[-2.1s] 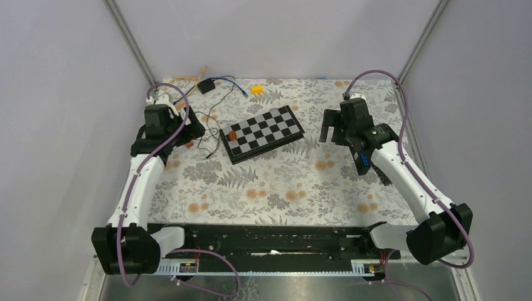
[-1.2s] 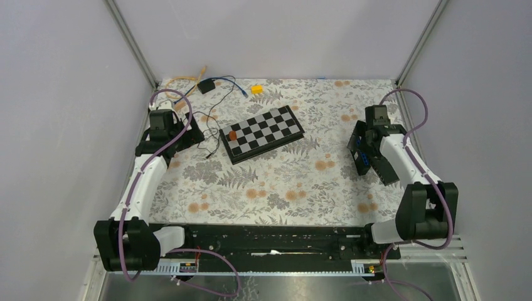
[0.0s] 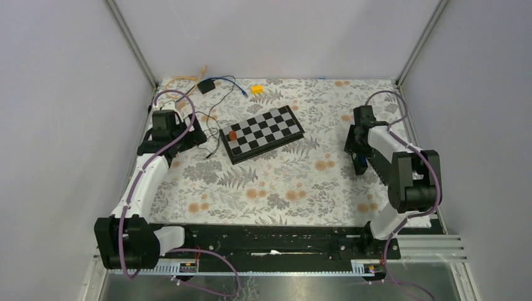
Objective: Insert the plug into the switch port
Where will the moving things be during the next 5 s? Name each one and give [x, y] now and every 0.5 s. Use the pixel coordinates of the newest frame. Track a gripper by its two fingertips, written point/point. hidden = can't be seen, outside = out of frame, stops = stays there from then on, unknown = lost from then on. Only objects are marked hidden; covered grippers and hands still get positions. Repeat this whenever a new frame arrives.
black network switch with blue ports: [358, 158] [344, 154] [331, 151] [281, 172] [265, 187] [255, 187] [252, 186] [254, 187] [253, 187] [249, 186] [245, 186]
robot's left gripper: [183, 145]/[205, 136] [183, 145]/[205, 136] [183, 145]/[205, 136] [176, 143]/[198, 133] [170, 143]/[193, 132] [169, 144]/[192, 133] [169, 145]/[192, 134] [172, 144]/[195, 134] [180, 142]/[202, 132] [180, 142]/[202, 132] [168, 140]/[191, 128]
robot's right gripper: [350, 153]/[365, 157] [347, 153]/[353, 153] [328, 149]/[334, 148] [280, 180]/[282, 174] [268, 186]/[265, 180] [251, 182]/[247, 178] [260, 190]/[249, 178] [269, 200]/[268, 177] [262, 176]/[284, 166] [276, 190]/[298, 187] [270, 184]/[293, 180]

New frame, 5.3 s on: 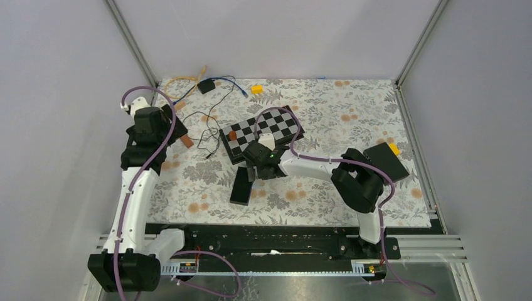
black network switch with blue ports: [243, 185] [243, 185] [243, 185] [243, 185] [243, 185] [243, 185] [245, 187] [259, 201] [263, 205] stops
robot's left gripper: [157, 140]/[179, 125] [165, 137]/[187, 123] [198, 139]/[220, 131] [199, 145]/[221, 137] [193, 149]/[214, 139] [189, 153]/[210, 142] [189, 154]/[210, 144] [197, 154]/[217, 144] [202, 152]/[217, 145] [203, 156]/[219, 148] [205, 154]/[221, 149]
robot's right gripper: [256, 176]/[278, 173] [271, 184]/[293, 178] [276, 175]/[299, 169] [273, 178]/[294, 170] [243, 164]/[263, 157] [232, 173]/[251, 162] [237, 169]/[255, 157] [261, 185]/[280, 175] [260, 184]/[280, 173] [264, 187]/[284, 176] [264, 187]/[283, 175]

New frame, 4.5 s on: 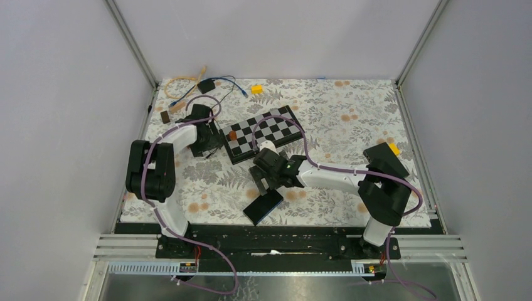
black power plug on thin cable: [209, 155] [210, 155] [213, 156] [217, 158] [219, 160] [222, 160] [224, 163] [239, 172] [243, 175] [246, 175] [253, 175]
robot's left gripper: [203, 154]/[219, 148] [204, 154]/[220, 149] [214, 155]/[222, 153] [217, 155]/[217, 155] [215, 164]/[215, 164] [222, 156]/[222, 156] [227, 157]/[227, 157] [243, 168]/[243, 168] [248, 172]/[248, 172] [248, 171]/[248, 172] [243, 163]/[256, 170]
robot's right gripper: [263, 187]/[283, 176] [263, 187]/[283, 175] [264, 186]/[284, 175] [264, 186]/[284, 174] [263, 185]/[282, 174] [259, 155]/[280, 152] [259, 178]/[267, 158] [248, 175]/[244, 150] [248, 176]/[244, 160] [248, 173]/[248, 173] [258, 176]/[258, 176]

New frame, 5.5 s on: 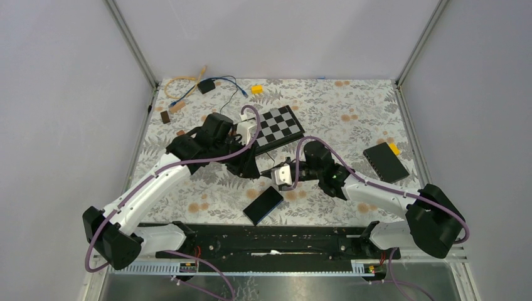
black power plug on thin cable: [259, 174] [260, 173] [261, 173] [266, 175] [274, 181] [278, 185] [278, 185] [282, 182] [293, 157] stops
robot's left gripper: [256, 173]/[260, 176] [257, 174]/[262, 178] [259, 175]/[259, 175] [260, 177]/[260, 177] [275, 185]/[275, 185] [276, 186]/[276, 186] [276, 185]/[276, 185] [274, 180]/[278, 188] [246, 161]/[268, 173] [250, 208]/[269, 212] [248, 222]/[267, 224]
robot's right gripper: [261, 174]/[261, 174] [261, 170]/[261, 170] [263, 171]/[263, 171] [271, 191]/[268, 173] [276, 192]/[274, 176] [276, 188]/[275, 182] [276, 190]/[275, 181] [276, 183]/[276, 183] [291, 156]/[291, 156] stops

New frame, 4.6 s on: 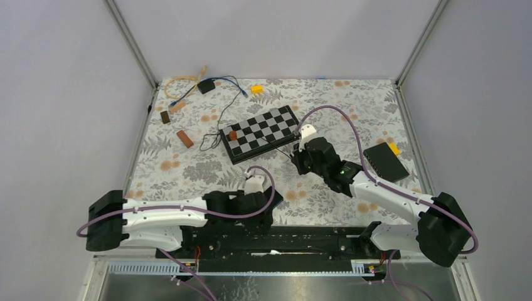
black network switch with blue ports: [263, 205] [263, 205] [260, 198] [254, 187] [257, 182] stops
black power plug on thin cable: [293, 159] [293, 159] [292, 159] [290, 160] [291, 171] [293, 183] [287, 191] [283, 198] [281, 201] [278, 199] [276, 197]
robot's left gripper: [253, 215]/[272, 219] [247, 223]/[266, 225] [238, 210]/[254, 211] [223, 196]/[239, 195] [223, 179]/[238, 177] [220, 156]/[236, 153] [233, 155]/[247, 153] [236, 163]/[249, 162] [239, 164]/[252, 163] [242, 170]/[255, 170] [244, 170]/[256, 169]
robot's right gripper: [293, 159]/[293, 159] [293, 159]/[293, 159] [293, 159]/[293, 159] [291, 161]/[291, 161] [291, 174]/[291, 174] [293, 185]/[293, 185] [289, 194]/[289, 194] [282, 199]/[282, 199] [281, 203]/[281, 203] [279, 201]/[279, 201] [276, 199]/[276, 199]

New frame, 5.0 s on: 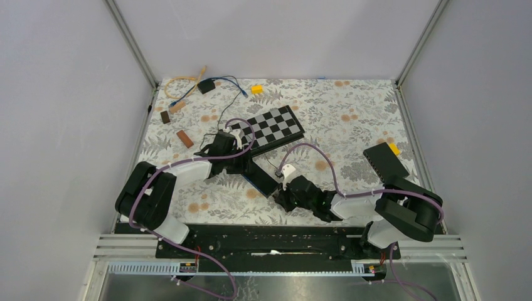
black network switch with blue ports: [260, 180] [260, 180] [260, 180] [260, 180] [260, 180] [262, 179] [262, 177] [260, 175] [259, 170] [257, 169] [255, 167]
black power plug on thin cable: [276, 197] [275, 196] [276, 195] [276, 195] [276, 195] [278, 194] [277, 192] [276, 190] [275, 187] stops
robot's right gripper: [276, 199]/[276, 199] [277, 198]/[277, 198] [277, 197]/[277, 197] [277, 197]/[277, 197] [277, 197]/[277, 197] [278, 196]/[278, 196] [280, 193]/[280, 193] [279, 188]/[279, 188] [280, 180]/[280, 180] stops

